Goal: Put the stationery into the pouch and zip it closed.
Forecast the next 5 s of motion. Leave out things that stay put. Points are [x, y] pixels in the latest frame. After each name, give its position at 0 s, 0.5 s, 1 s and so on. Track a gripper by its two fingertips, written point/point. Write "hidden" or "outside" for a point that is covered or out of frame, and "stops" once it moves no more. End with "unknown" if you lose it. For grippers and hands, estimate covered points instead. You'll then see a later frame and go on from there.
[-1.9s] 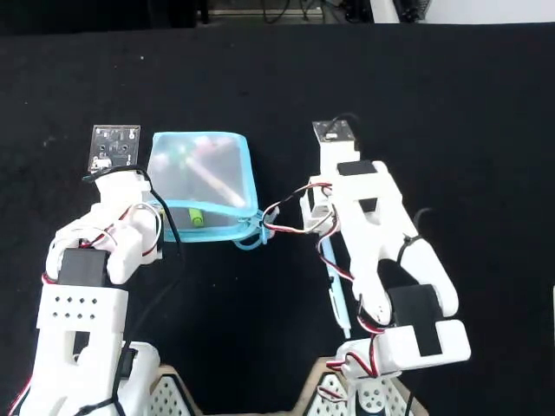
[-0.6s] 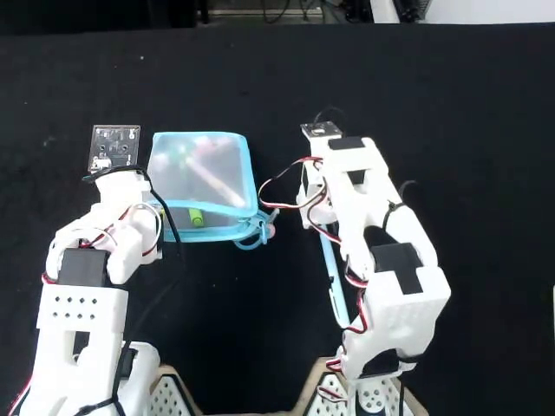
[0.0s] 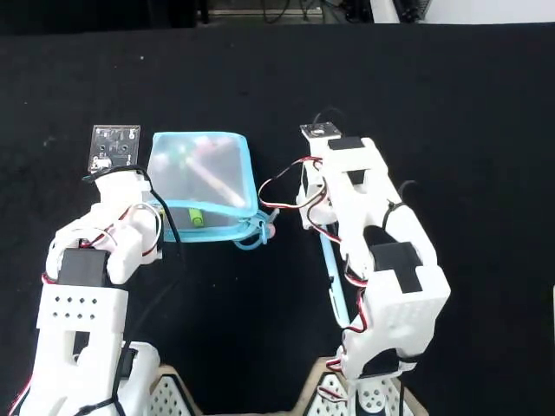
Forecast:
light blue pen: [335, 278] [335, 278] [333, 276] [350, 262] [314, 250] [250, 233] [214, 217] [209, 212] [204, 213] [199, 205] [196, 199]
right gripper: [318, 232]/[330, 230] [323, 231]/[335, 229] [319, 230]/[330, 227] [335, 205]/[347, 203] [296, 209]/[308, 201] [234, 220]/[244, 205] [204, 218]/[215, 203] [208, 220]/[219, 206] [219, 238]/[231, 221] [240, 240]/[256, 218] [248, 240]/[266, 216]

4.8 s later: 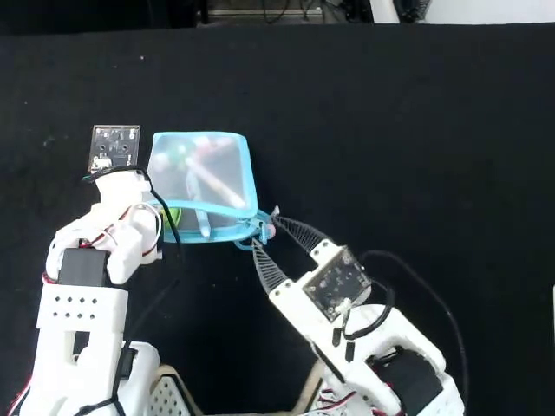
translucent zip pouch with blue trim: [203, 186] [201, 186] [198, 186] [196, 185] [191, 182] [186, 179] [188, 179] [188, 179] [188, 179] [182, 180] [179, 168]
light blue pen: [197, 200] [194, 198] [192, 196] [189, 193] [187, 188] [185, 185] [185, 185] [185, 185] [186, 185] [181, 185] [179, 171]
left gripper: [152, 209]/[160, 211] [150, 208]/[158, 210] [148, 208]/[156, 209] [147, 207]/[154, 209] [148, 209]/[155, 210] [148, 210]/[156, 211] [148, 210]/[156, 211] [148, 210]/[156, 211] [148, 210]/[156, 211] [132, 192]/[139, 194] [124, 156]/[132, 158]
right gripper: [253, 241]/[271, 216] [239, 239]/[258, 216] [225, 236]/[245, 216] [211, 234]/[232, 217] [219, 219]/[241, 202] [225, 208]/[246, 192] [251, 212]/[269, 197] [248, 228]/[267, 212] [242, 227]/[257, 214] [247, 204]/[256, 195] [244, 181]/[253, 174]

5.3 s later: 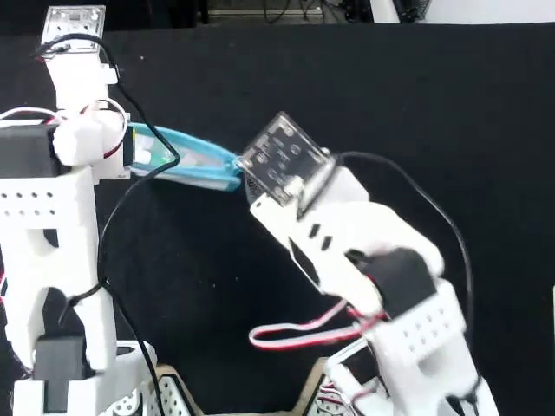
translucent zip pouch with blue trim: [178, 159] [178, 168] [177, 168] [178, 168] [178, 169] [178, 169] [178, 169] [178, 169] [184, 168] [202, 163] [192, 166]
light blue pen: [179, 160] [180, 169] [180, 169] [180, 169] [180, 170] [180, 170] [180, 170] [180, 170] [186, 169] [201, 165] [192, 167]
left gripper: [121, 132]/[129, 133] [121, 140]/[129, 141] [121, 140]/[129, 141] [121, 140]/[129, 141] [121, 140]/[129, 141] [121, 140]/[129, 141] [121, 140]/[129, 141] [121, 140]/[129, 141] [125, 137]/[133, 139] [140, 126]/[149, 128] [133, 122]/[142, 122]
right gripper: [241, 168]/[250, 161] [236, 184]/[246, 174] [231, 209]/[247, 192] [231, 210]/[248, 192] [233, 211]/[253, 192] [225, 198]/[240, 177] [228, 198]/[240, 186] [238, 204]/[249, 194] [234, 178]/[243, 168] [224, 136]/[232, 128] [221, 134]/[230, 125]

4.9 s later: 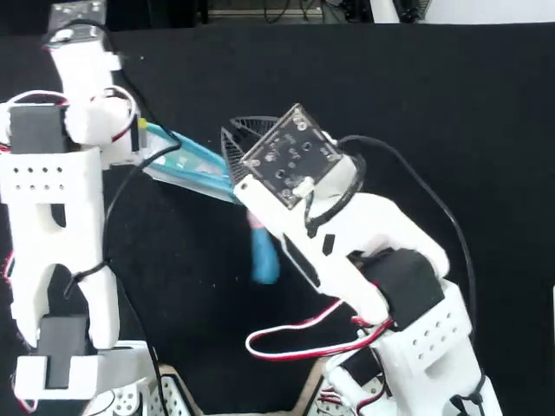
translucent zip pouch with blue trim: [193, 166] [188, 167] [183, 168] [179, 169] [178, 171] [178, 173] [183, 172] [190, 165] [189, 166] [187, 168] [183, 164]
light blue pen: [193, 166] [189, 168] [185, 170] [180, 172] [180, 174] [180, 175] [185, 173] [191, 166] [190, 168] [188, 170] [186, 172]
left gripper: [134, 122]/[143, 122] [129, 123]/[138, 123] [125, 125]/[133, 124] [120, 126]/[127, 125] [120, 126]/[127, 125] [121, 127]/[128, 126] [126, 128]/[134, 128] [134, 119]/[143, 120] [130, 133]/[146, 138] [127, 148]/[149, 156] [122, 154]/[149, 161]
right gripper: [222, 127]/[230, 120] [219, 160]/[232, 147] [216, 193]/[233, 174] [213, 225]/[235, 202] [211, 222]/[226, 203] [215, 217]/[225, 203] [236, 203]/[248, 189] [233, 177]/[247, 159] [229, 174]/[242, 156] [226, 171]/[237, 153] [218, 170]/[229, 152]

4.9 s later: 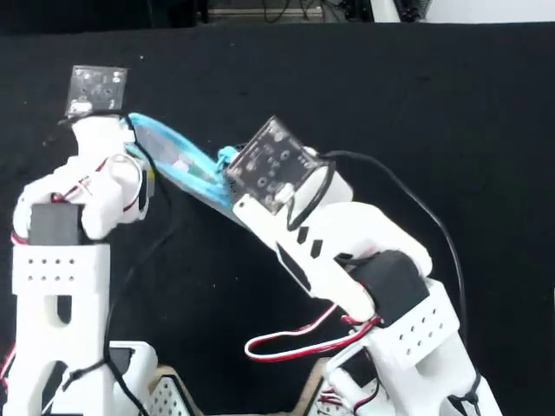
translucent zip pouch with blue trim: [186, 169] [174, 145] [164, 145] [164, 143] [166, 144] [174, 145] [174, 147] [174, 147] [183, 147] [193, 153] [193, 153]
left gripper: [124, 159]/[151, 170] [115, 130]/[144, 127] [118, 138]/[142, 140] [133, 175]/[173, 181] [150, 184]/[193, 200] [121, 180]/[170, 184] [124, 196]/[173, 200] [140, 182]/[186, 188] [153, 188]/[169, 193] [157, 195]/[165, 201] [158, 197]/[165, 202]
right gripper: [223, 169]/[233, 151] [200, 173]/[211, 159] [186, 172]/[195, 160] [188, 168]/[196, 156] [190, 166]/[199, 153] [190, 166]/[199, 153] [190, 166]/[199, 153] [190, 166]/[199, 153] [198, 179]/[206, 167] [211, 200]/[223, 182] [199, 205]/[214, 174]

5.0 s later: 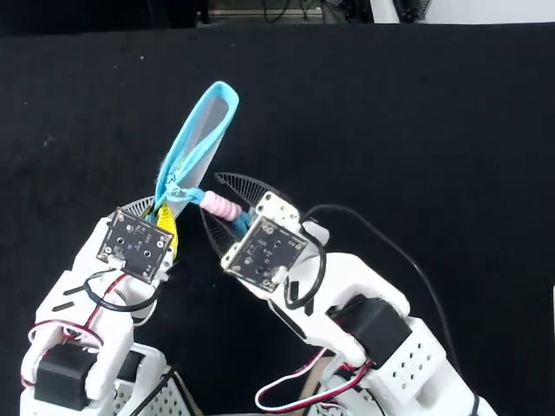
translucent zip pouch with blue trim: [193, 153] [193, 152] [193, 152] [193, 152] [191, 150] [190, 150] [192, 151] [195, 151] [200, 152] [211, 155] [236, 164]
right gripper: [199, 205]/[214, 174] [196, 196]/[213, 171] [184, 209]/[200, 181] [174, 204]/[189, 178] [170, 199]/[186, 174] [168, 197]/[181, 178] [177, 189]/[186, 178] [200, 165]/[209, 156] [224, 136]/[234, 128] [244, 106]/[254, 99] [271, 84]/[281, 76]

